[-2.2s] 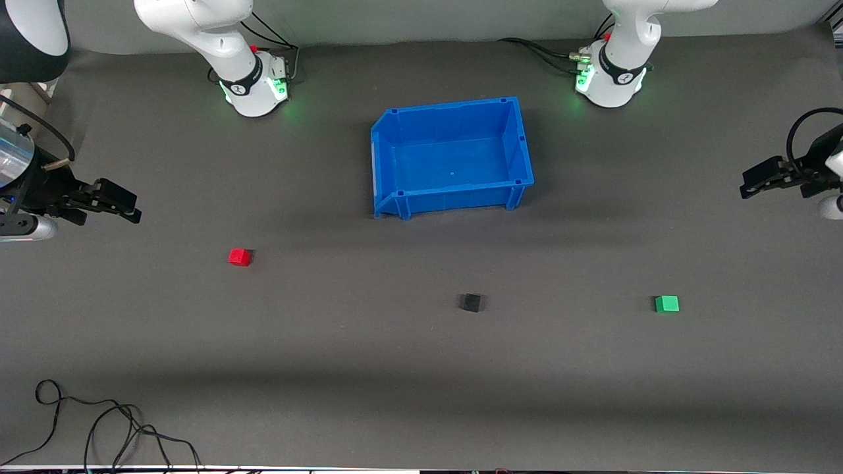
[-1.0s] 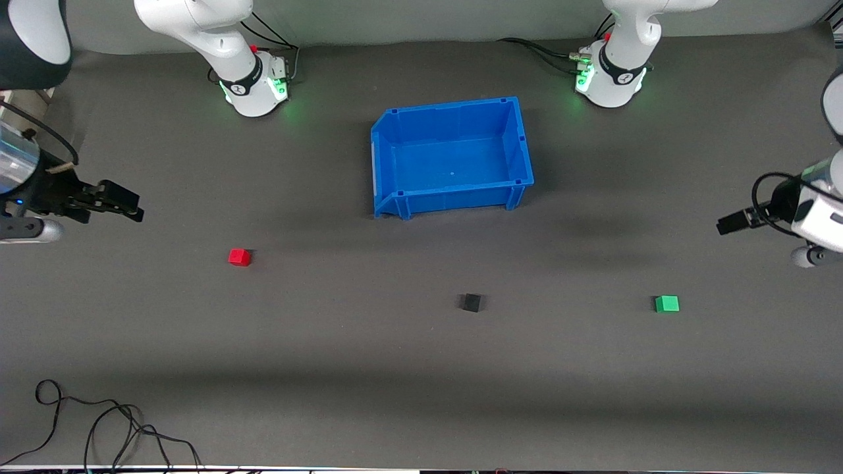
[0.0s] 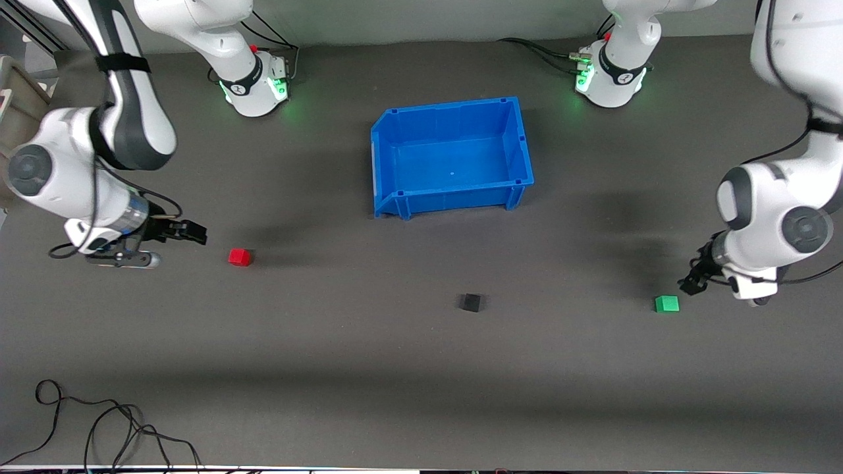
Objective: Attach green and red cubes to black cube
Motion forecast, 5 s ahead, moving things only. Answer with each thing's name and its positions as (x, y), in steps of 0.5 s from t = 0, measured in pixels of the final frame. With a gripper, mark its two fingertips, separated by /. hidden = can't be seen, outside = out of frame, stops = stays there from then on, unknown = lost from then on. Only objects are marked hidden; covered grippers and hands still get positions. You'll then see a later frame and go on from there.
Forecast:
red cube: (240, 257) (240, 257) (240, 257) (240, 257) (240, 257) (240, 257) (252, 255) (297, 252) (354, 263) (400, 288) (412, 296)
green cube: (668, 304) (668, 304) (668, 304) (667, 308) (653, 315) (595, 323) (558, 316) (540, 312) (512, 304) (502, 307) (493, 307)
robot's left gripper: (681, 285)/(700, 256) (684, 321)/(682, 289) (675, 324)/(672, 292) (675, 318)/(673, 303) (667, 327)/(664, 311) (589, 330)/(588, 315) (565, 327)/(564, 311) (549, 322)/(548, 306) (518, 314)/(517, 299) (510, 317)/(508, 303) (501, 316)/(499, 301)
robot's right gripper: (167, 239)/(204, 241) (200, 246)/(234, 251) (215, 254)/(247, 260) (221, 256)/(251, 262) (227, 258)/(251, 264) (232, 261)/(245, 265) (234, 260)/(246, 264) (297, 252)/(305, 263) (358, 258)/(359, 274) (401, 284)/(399, 301) (412, 291)/(409, 306)

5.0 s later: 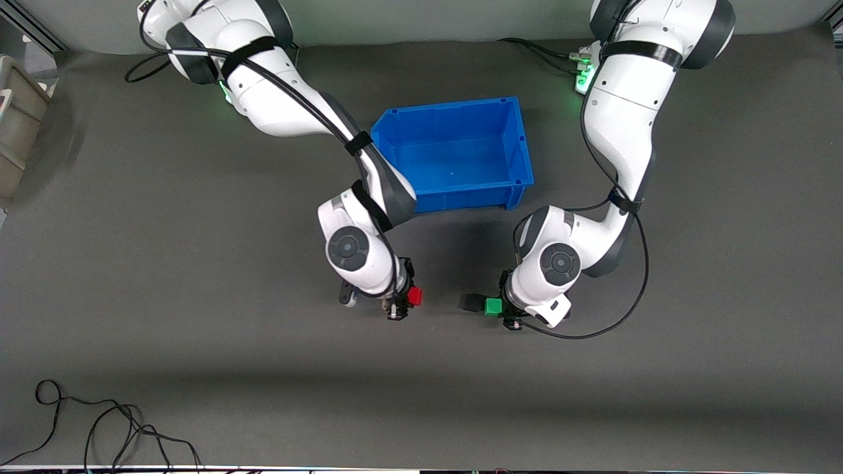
green cube: (493, 307) (487, 304) (475, 303) (463, 302) (457, 301) (453, 299) stops
black cube: (472, 303) (471, 303) (458, 302) (446, 300) (440, 301) stops
robot's left gripper: (500, 316)/(499, 301) (494, 313)/(492, 298) (483, 318)/(481, 304) (469, 310)/(467, 296) (464, 309)/(461, 295) (461, 307)/(458, 292) (457, 304)/(455, 289) (456, 303)/(454, 289) (455, 303)/(453, 289) (456, 305)/(454, 290) (458, 310)/(453, 288)

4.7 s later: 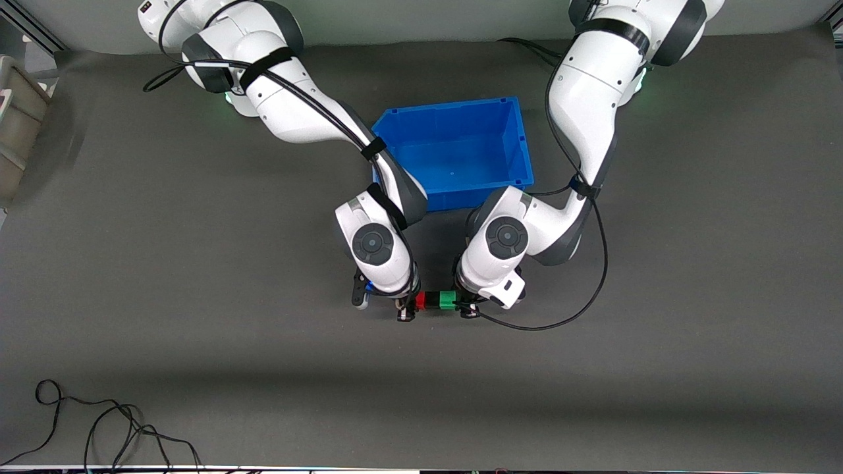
robot's left gripper: (457, 308)/(454, 290) (459, 314)/(453, 283) (484, 324)/(482, 287) (569, 322)/(582, 283) (644, 287)/(677, 256) (690, 236)/(738, 222) (726, 193)/(779, 188) (733, 194)/(787, 191) (737, 199)/(794, 199) (736, 212)/(793, 212) (728, 213)/(784, 213)
robot's right gripper: (416, 295)/(415, 310) (417, 295)/(415, 309) (416, 287)/(414, 318) (389, 279)/(396, 317) (285, 221)/(313, 257) (143, 183)/(185, 205) (128, 196)/(176, 205) (107, 209)/(155, 214) (94, 207)/(142, 211) (101, 201)/(149, 203) (105, 203)/(153, 205)

